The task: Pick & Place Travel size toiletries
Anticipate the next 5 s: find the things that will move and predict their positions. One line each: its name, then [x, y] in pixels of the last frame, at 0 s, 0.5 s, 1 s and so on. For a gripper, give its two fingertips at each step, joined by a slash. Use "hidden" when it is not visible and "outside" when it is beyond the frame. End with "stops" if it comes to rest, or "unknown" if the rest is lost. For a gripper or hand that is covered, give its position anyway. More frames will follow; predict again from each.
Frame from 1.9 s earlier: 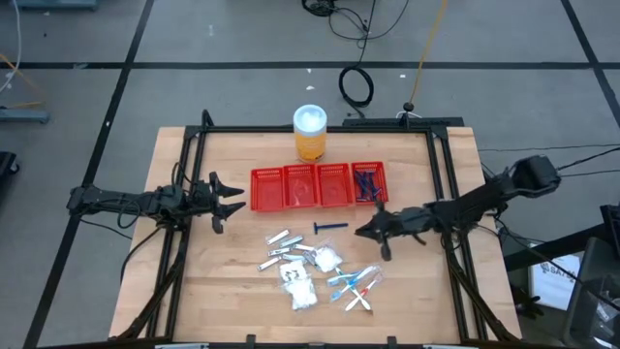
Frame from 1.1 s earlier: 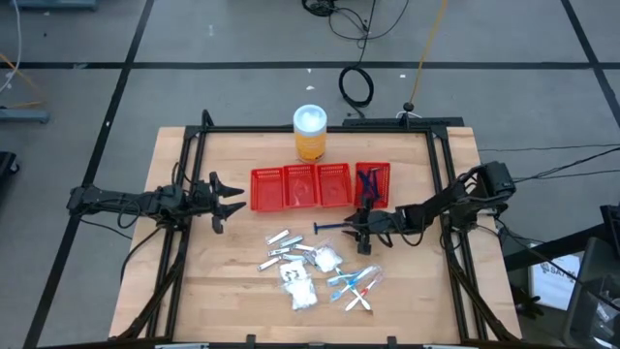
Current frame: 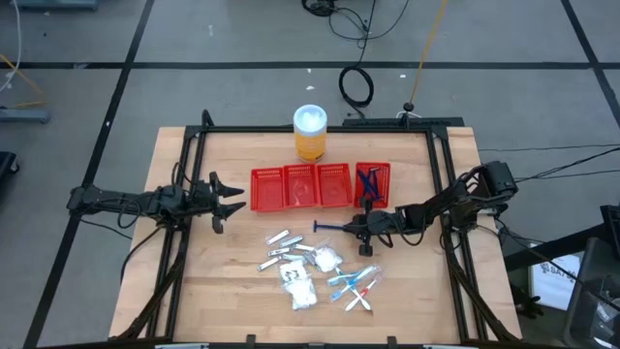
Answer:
dark blue razor: [330, 227] [330, 229] [347, 206] [364, 184] [368, 179] [367, 180] [364, 180] [363, 181] [362, 181] stops
robot's right gripper: [345, 229]/[346, 227] [344, 231]/[344, 230] [350, 227]/[350, 226] [376, 187]/[377, 186] [383, 187]/[383, 186] [382, 189]/[383, 188] [381, 189]/[384, 186] [382, 185]/[387, 181] [400, 177]/[401, 176] [389, 180]/[389, 180] [383, 182]/[383, 182]

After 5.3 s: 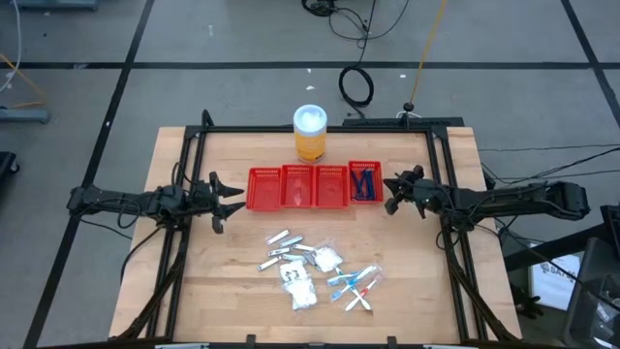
wrapped blue toothbrush: [353, 283] [353, 283] [353, 283] [353, 283] [353, 283] [351, 282] [350, 280] [345, 264] [340, 239] [336, 225] [337, 227]
robot's right gripper: [382, 180]/[383, 180] [376, 189]/[376, 188] [374, 234]/[374, 233] [370, 269]/[366, 257] [366, 279]/[362, 269] [366, 275]/[364, 271] [365, 274]/[364, 272] [359, 252]/[359, 251] [353, 229]/[353, 228] stops

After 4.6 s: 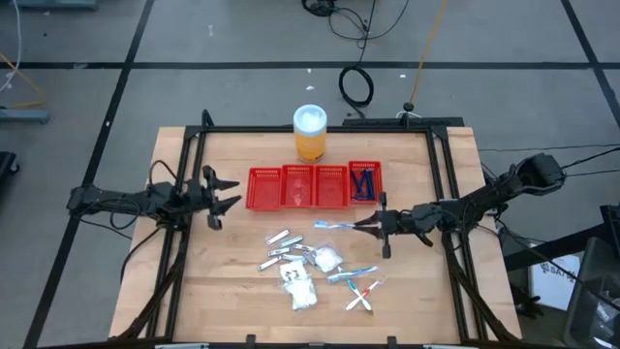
wrapped blue toothbrush: [336, 225] [337, 227] [339, 224] [341, 219] [343, 218] [341, 212] [306, 187] [277, 175] [267, 178] stops
robot's left gripper: [241, 184]/[242, 196] [243, 188]/[243, 198] [265, 209]/[263, 222] [331, 217]/[331, 232] [346, 208]/[347, 224] [347, 210]/[347, 214] [321, 181]/[321, 181] [265, 171]/[265, 171] [258, 176]/[259, 177] [261, 177]/[268, 179] [256, 174]/[272, 180]

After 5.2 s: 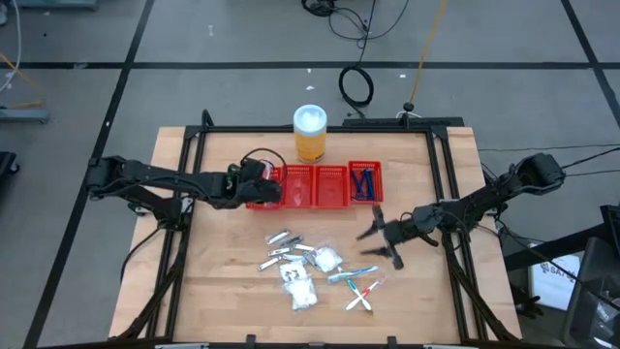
wrapped blue toothbrush: [353, 273] [353, 273] [353, 274] [352, 269] [351, 257] [351, 238] [360, 228] [369, 228] stops
robot's left gripper: [262, 170]/[278, 178] [286, 164]/[299, 176] [288, 164]/[301, 174] [289, 165]/[302, 176] [292, 169]/[303, 180] [298, 176]/[308, 189] [329, 196]/[333, 215] [353, 210]/[354, 231] [372, 214]/[373, 236] [372, 209]/[374, 231] [373, 213]/[374, 227]
robot's right gripper: [360, 253]/[355, 241] [369, 268]/[366, 256] [363, 278]/[360, 267] [365, 269]/[365, 267] [368, 257]/[368, 256] [363, 237]/[363, 236] [371, 229]/[370, 228] stops

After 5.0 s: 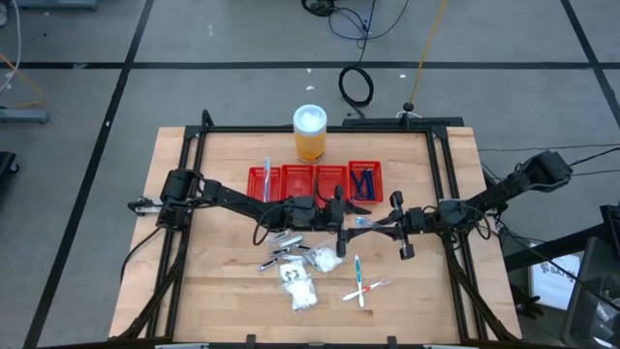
wrapped blue toothbrush: [368, 224] [365, 223] [333, 209] [290, 185] [269, 179] [266, 178] [267, 178] [271, 180] stops
robot's left gripper: [373, 213]/[374, 227] [373, 221]/[373, 222] [349, 206]/[349, 207] [287, 174]/[287, 175] [268, 178]/[268, 178] [267, 184]/[267, 184] [263, 183]/[270, 184] [258, 181]/[272, 184] [283, 175]/[295, 183] [311, 172]/[318, 186] [318, 179]/[325, 193]
robot's right gripper: [371, 227]/[371, 226] [371, 228]/[370, 224] [371, 239]/[367, 219] [370, 239]/[367, 219] [370, 239]/[367, 219] [370, 238]/[367, 219] [370, 238]/[367, 219] [370, 238]/[367, 219] [371, 252]/[367, 233] [376, 284]/[370, 266] [386, 284]/[381, 267]

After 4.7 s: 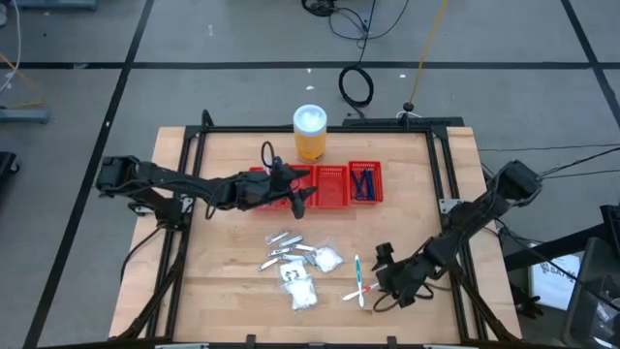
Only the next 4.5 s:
red and white toothbrush: [366, 290] [366, 289] [364, 287] [362, 290] [353, 286] [351, 245] [363, 210] [361, 207] stops
teal and white toothbrush: [359, 281] [359, 281] [358, 279] [358, 282] [360, 301] [361, 313] stops
robot's left gripper: [313, 172]/[320, 186] [318, 179]/[325, 193] [318, 179]/[325, 193] [317, 180]/[324, 194] [317, 180]/[324, 194] [317, 180]/[324, 194] [332, 192]/[335, 210] [366, 202]/[369, 221] [373, 208]/[374, 228] [373, 214]/[374, 216]
robot's right gripper: [379, 290]/[372, 272] [386, 285]/[382, 270] [384, 281]/[383, 276] [384, 282]/[383, 280] [374, 290]/[373, 287] [360, 254]/[360, 251] [370, 221]/[370, 219] stops

